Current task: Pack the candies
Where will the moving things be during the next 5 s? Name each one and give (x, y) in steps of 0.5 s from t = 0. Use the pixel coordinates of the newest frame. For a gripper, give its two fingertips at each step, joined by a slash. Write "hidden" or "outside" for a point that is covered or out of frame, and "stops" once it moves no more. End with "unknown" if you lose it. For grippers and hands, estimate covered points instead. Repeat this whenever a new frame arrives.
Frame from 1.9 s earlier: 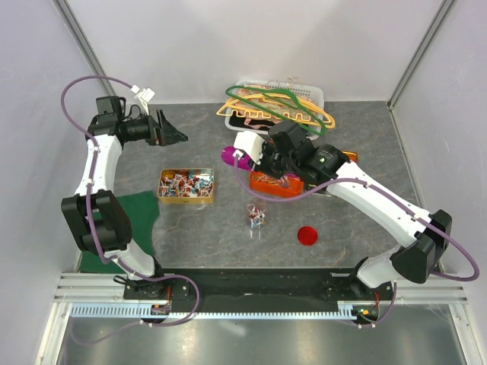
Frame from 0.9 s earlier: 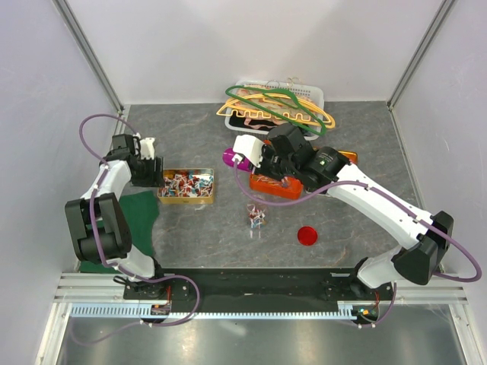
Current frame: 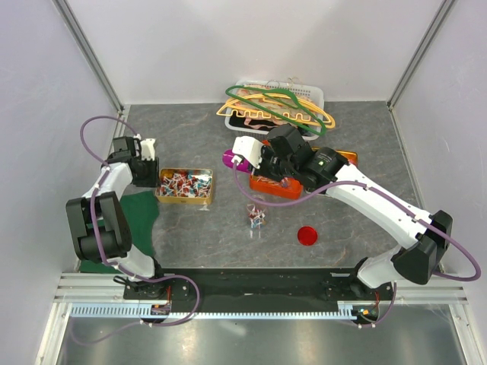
gold tin of lollipops: (185, 186) (184, 187) (183, 187) (186, 188) (191, 183) (194, 178) (193, 180) (193, 181) stops
magenta plastic scoop: (258, 166) (257, 167) (255, 169) (254, 175) (248, 177) (238, 175) (225, 175) (214, 174) (206, 176) (202, 178) (202, 180)
robot's left gripper: (154, 184)/(160, 185) (155, 186)/(158, 187) (157, 188)/(158, 188) (162, 188)/(162, 188) (171, 173)/(171, 173) (169, 174)/(169, 174) stops
robot's right gripper: (260, 170)/(262, 164) (260, 171)/(262, 164) (259, 172)/(261, 165) (256, 176)/(257, 169) (248, 174)/(247, 167) (240, 177)/(238, 171) (234, 175)/(231, 170) (225, 174)/(221, 169) (227, 180)/(224, 175) (219, 184)/(217, 178) (225, 186)/(223, 180)

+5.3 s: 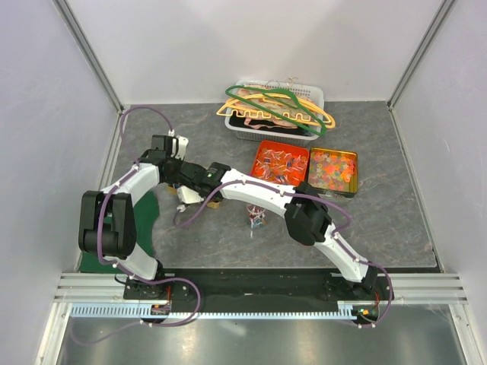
magenta plastic scoop: (202, 181) (200, 183) (197, 185) (195, 186) (195, 187) (198, 188) (202, 190) (200, 188) (205, 185) (218, 178) (242, 170)
robot's right gripper: (229, 187)/(226, 181) (221, 191)/(219, 186) (213, 194)/(212, 189) (206, 195)/(205, 189) (199, 198)/(199, 192) (200, 199)/(200, 193) (207, 196)/(209, 191) (202, 194)/(204, 189) (208, 196)/(210, 190) (215, 185)/(217, 179) (228, 173)/(230, 168)

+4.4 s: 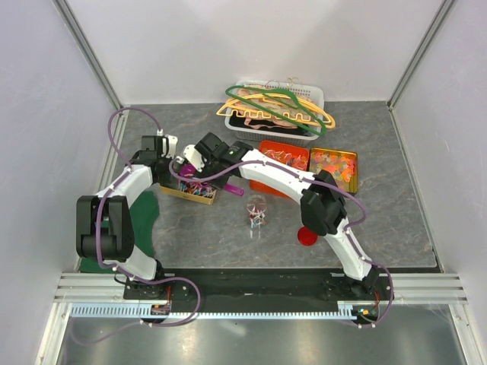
magenta plastic scoop: (212, 180) (236, 172) (260, 163) (277, 170) (292, 181) (288, 191) (286, 194) (284, 195) (281, 194) (278, 192) (271, 183)
robot's right gripper: (214, 187)/(217, 182) (224, 178)/(226, 172) (261, 164)/(263, 158) (288, 183)/(288, 176) (298, 187)/(297, 180) (297, 195)/(296, 188) (299, 197)/(298, 190) (300, 198)/(299, 191) (301, 196)/(300, 189) (298, 194)/(297, 187) (295, 180)/(294, 172)

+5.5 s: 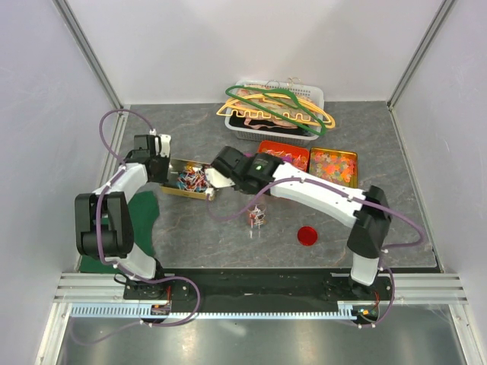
magenta plastic scoop: (257, 161) (232, 157) (245, 149) (247, 154) (247, 159) (249, 161) (251, 159) (260, 151) (248, 159) (227, 172) (218, 175)
robot's right gripper: (260, 165)/(258, 158) (236, 161)/(236, 155) (249, 152)/(249, 147) (250, 160)/(250, 154) (243, 170)/(243, 164) (240, 168)/(241, 162) (242, 167)/(242, 160) (259, 153)/(260, 146) (237, 162)/(236, 155) (227, 175)/(224, 170) (224, 179)/(221, 174)

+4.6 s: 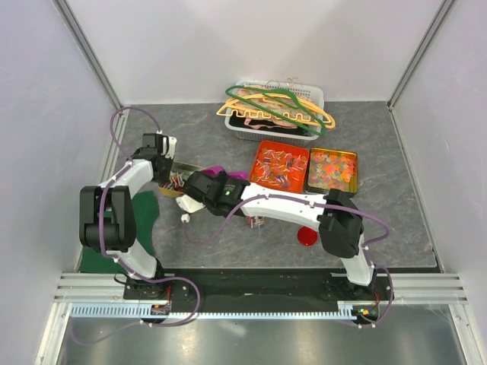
magenta plastic scoop: (222, 176) (217, 175) (214, 174) (210, 174) (208, 172) (205, 173) (200, 176) (196, 179) (195, 182) stops
robot's right gripper: (226, 177)/(223, 171) (224, 177)/(220, 172) (223, 175)/(219, 170) (220, 173)/(215, 169) (224, 175)/(220, 170) (222, 177)/(219, 172) (219, 180)/(216, 174) (212, 187)/(210, 181) (207, 190)/(206, 184) (198, 194)/(198, 188) (198, 195)/(199, 189)

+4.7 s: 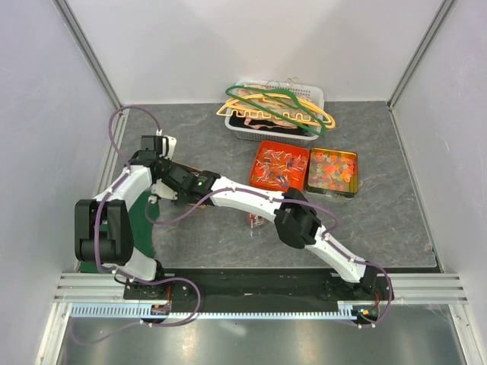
magenta plastic scoop: (193, 186) (199, 184) (204, 183) (214, 181) (235, 182) (256, 184) (278, 186) (294, 194) (297, 198) (294, 198) (288, 198)
robot's right gripper: (196, 194)/(196, 188) (203, 194)/(204, 188) (206, 183)/(207, 177) (221, 185)/(222, 179) (232, 169)/(234, 164) (259, 160)/(262, 154) (284, 191)/(285, 184) (299, 197)/(299, 190) (304, 201)/(304, 194) (304, 200)/(303, 193) (304, 198)/(303, 191)

